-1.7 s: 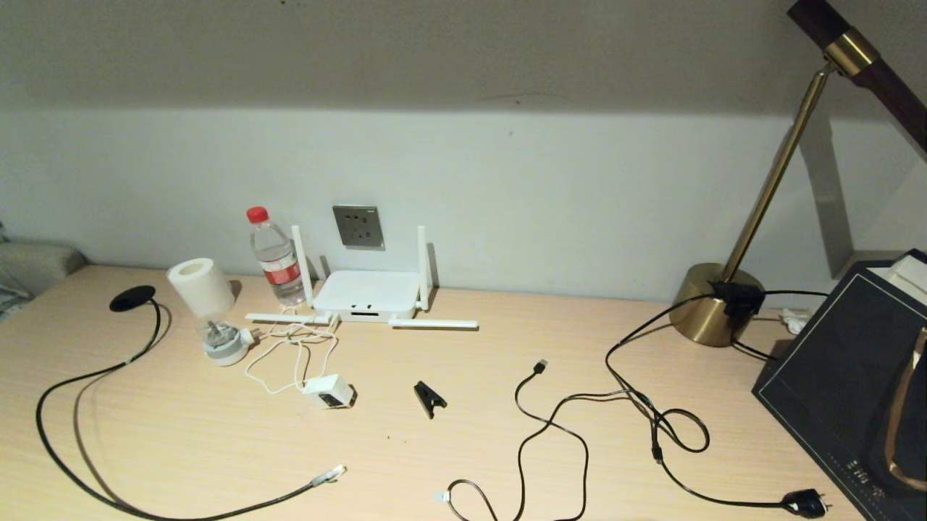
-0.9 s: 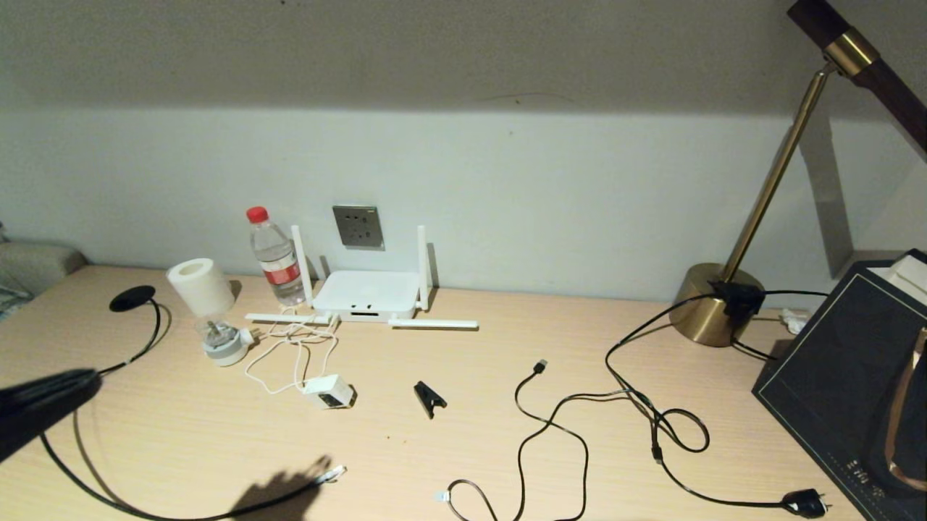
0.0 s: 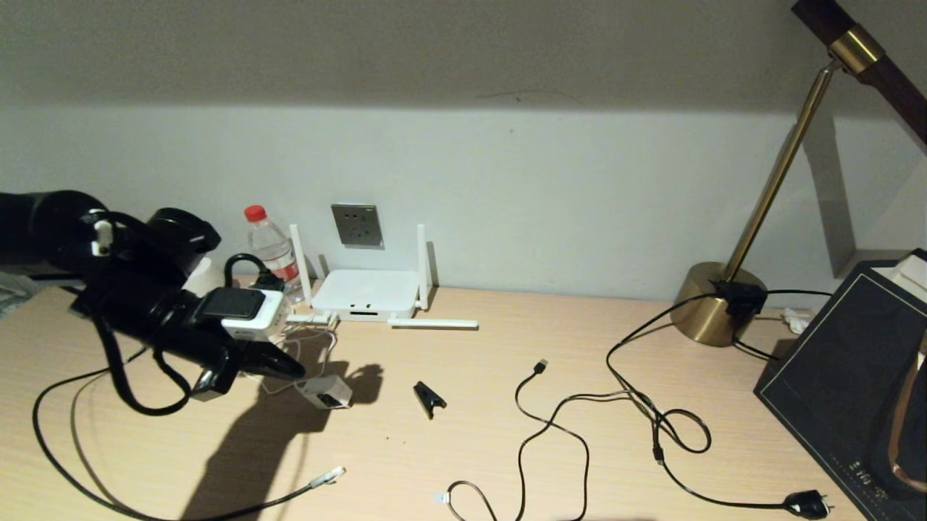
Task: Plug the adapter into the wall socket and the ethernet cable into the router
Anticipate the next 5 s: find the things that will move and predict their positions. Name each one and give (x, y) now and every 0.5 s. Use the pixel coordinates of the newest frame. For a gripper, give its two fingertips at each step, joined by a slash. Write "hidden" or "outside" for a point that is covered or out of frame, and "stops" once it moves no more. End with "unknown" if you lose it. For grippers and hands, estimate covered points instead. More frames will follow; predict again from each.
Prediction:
robot's left gripper: (305, 367)/(304, 369) (340, 337)/(325, 375) (349, 352)/(326, 405) (352, 356)/(327, 415) (351, 358)/(327, 418) (349, 361)/(326, 421) (352, 362)/(331, 420) (352, 363)/(330, 421) (352, 362)/(330, 420) (346, 377)/(337, 403) (344, 386)/(338, 402)

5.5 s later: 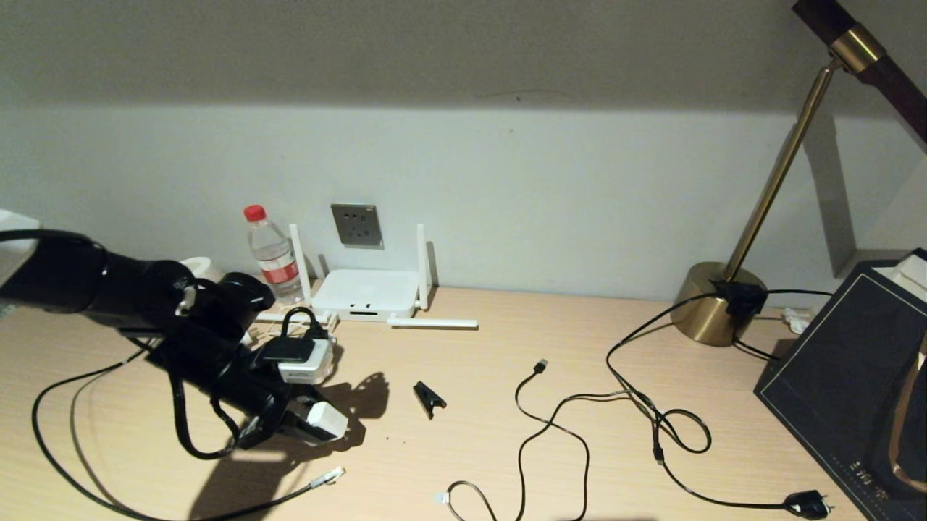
white power adapter: (322, 418) (338, 357) (328, 283) (331, 244) (340, 244) stops
robot's left gripper: (336, 412)/(330, 432) (348, 338)/(352, 360) (318, 259)/(333, 269) (329, 239)/(346, 241) (345, 252)/(360, 253) (344, 233)/(359, 234) stops

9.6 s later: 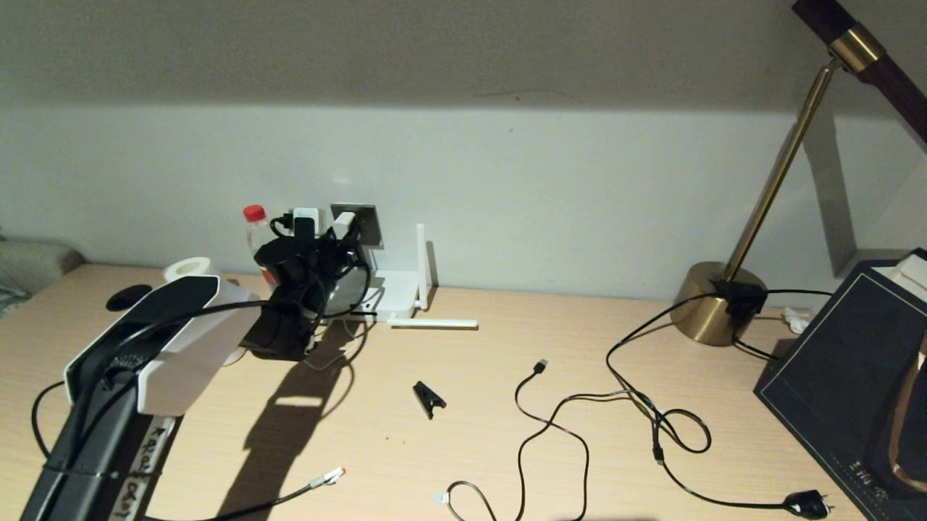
robot's left gripper: (343, 220)/(356, 221) (344, 220)/(357, 222) (342, 220)/(356, 221) (344, 222)/(358, 222) (345, 223)/(358, 223) (344, 221)/(357, 222) (344, 222)/(358, 222) (337, 215)/(362, 216) (331, 212)/(368, 214) (329, 218)/(372, 220) (329, 222)/(378, 225)

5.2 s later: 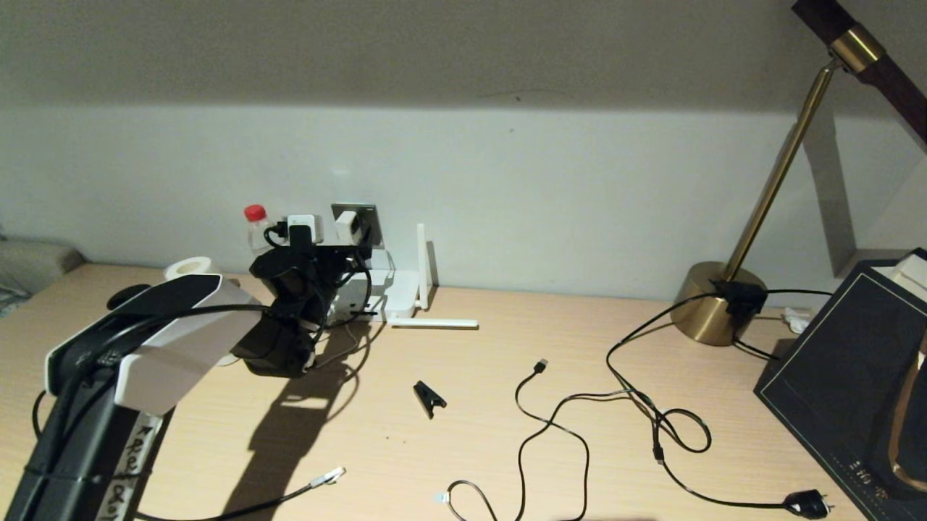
robot's left gripper: (326, 223)/(377, 226) (316, 216)/(373, 226) (340, 267)/(386, 312) (342, 307)/(372, 371) (306, 394)/(303, 478) (314, 432)/(306, 514) (321, 436)/(317, 513) (317, 440)/(315, 517) (316, 443)/(314, 520) (314, 447)/outside (313, 474)/(312, 493)

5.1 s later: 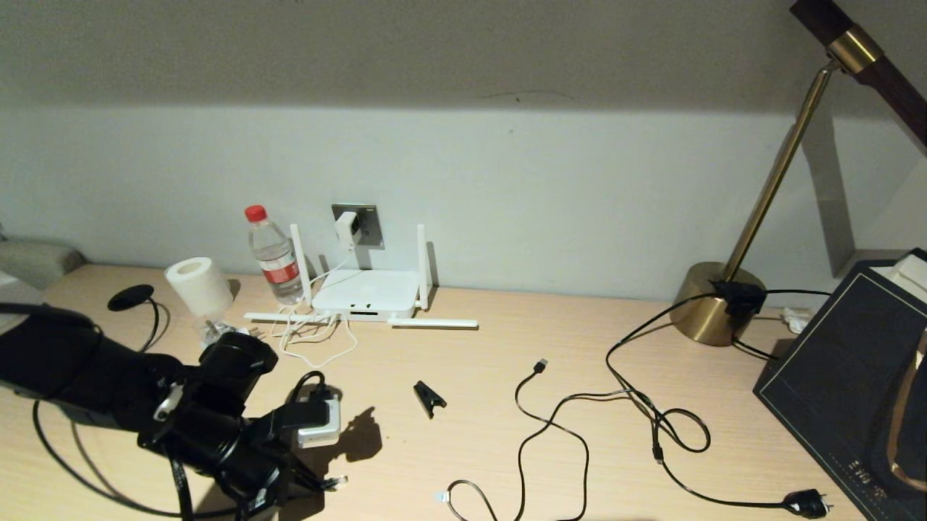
black ethernet cable: (77, 479) (91, 470) (146, 414) (220, 355) (253, 345) (275, 329) (294, 318) (301, 317) (309, 321) stops
robot's left gripper: (313, 481)/(312, 487) (316, 479)/(315, 483) (355, 378)/(355, 382) (420, 292)/(420, 296) (432, 303)/(432, 308) (463, 270)/(463, 275) (482, 264)/(481, 269) (490, 267)/(490, 272) (505, 270)/(504, 275) (509, 274)/(509, 279) (512, 274)/(512, 279)
robot's right gripper: outside outside outside outside outside (876, 382)/(876, 383) (672, 276)/(672, 277) (587, 275)/(597, 289) (553, 275)/(573, 296) (526, 262)/(556, 286) (518, 267)/(551, 291)

